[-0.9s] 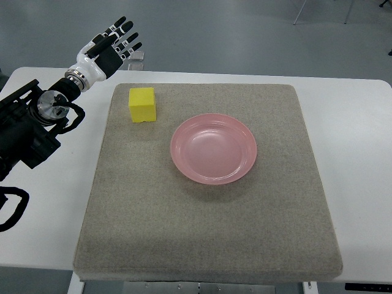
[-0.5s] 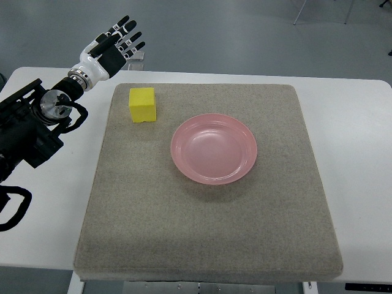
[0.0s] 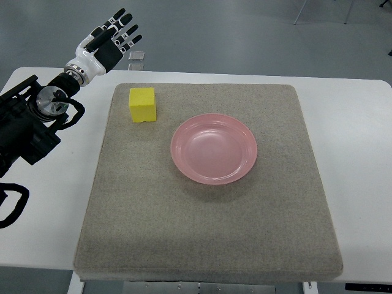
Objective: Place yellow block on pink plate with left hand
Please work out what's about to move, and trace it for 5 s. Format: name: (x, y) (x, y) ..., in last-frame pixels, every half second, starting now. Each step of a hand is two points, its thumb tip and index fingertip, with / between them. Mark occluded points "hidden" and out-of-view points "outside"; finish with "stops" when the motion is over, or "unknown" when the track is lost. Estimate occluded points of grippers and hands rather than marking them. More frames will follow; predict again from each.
yellow block: (143, 105) (143, 105) (143, 105) (143, 105) (143, 105) (143, 100) (148, 88) (193, 115) (217, 143) (222, 146) (222, 146)
black and white robot hand: (131, 15)/(124, 9) (146, 34)/(139, 4) (145, 90)/(161, 47) (144, 109)/(164, 69) (142, 119)/(163, 87) (142, 111)/(158, 90) (148, 99)/(162, 81) (189, 127)/(208, 110) (212, 155)/(235, 134) (200, 136)/(230, 95) (183, 79)/(184, 37)

